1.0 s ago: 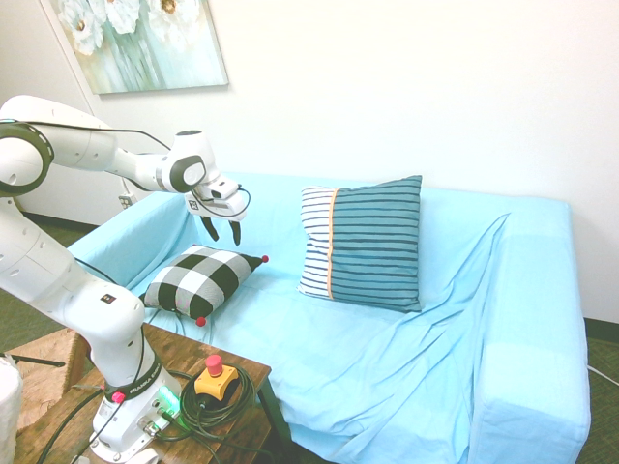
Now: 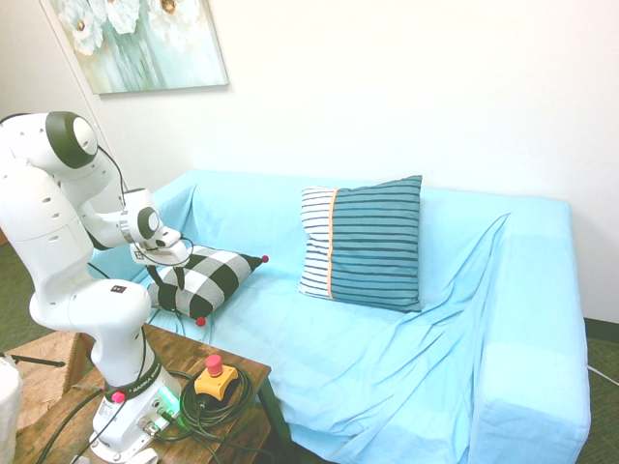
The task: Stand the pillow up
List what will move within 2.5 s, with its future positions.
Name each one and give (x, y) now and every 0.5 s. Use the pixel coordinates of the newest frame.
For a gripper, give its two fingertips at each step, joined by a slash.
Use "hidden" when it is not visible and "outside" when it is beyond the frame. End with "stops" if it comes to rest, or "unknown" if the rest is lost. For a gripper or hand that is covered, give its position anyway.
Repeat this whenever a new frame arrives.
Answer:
black and white checkered pillow: (200, 280) (200, 280) (201, 280) (206, 272) (224, 241) (236, 232)
gripper: (182, 288)/(163, 287) (174, 319)/(156, 317) (180, 319)/(163, 315) (189, 292)/(173, 289) (211, 234)/(194, 233) (229, 205)/(213, 203)

